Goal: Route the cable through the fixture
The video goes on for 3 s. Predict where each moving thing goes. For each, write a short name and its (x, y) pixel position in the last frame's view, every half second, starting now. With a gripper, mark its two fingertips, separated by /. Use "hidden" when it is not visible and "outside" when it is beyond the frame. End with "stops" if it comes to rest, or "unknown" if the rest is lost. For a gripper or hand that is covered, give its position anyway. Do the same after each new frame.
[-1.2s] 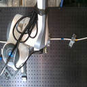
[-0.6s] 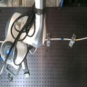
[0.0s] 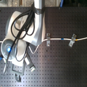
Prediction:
white cable with colored markers: (41, 43) (41, 43) (41, 42) (41, 42) (42, 40) (42, 39) (43, 38)
robot's right gripper: (27, 46)/(27, 45) (29, 40)/(29, 39) (29, 34)/(29, 33) (28, 31)/(28, 30) (25, 32)/(25, 31) (20, 34)/(19, 33) (17, 40)/(17, 39)

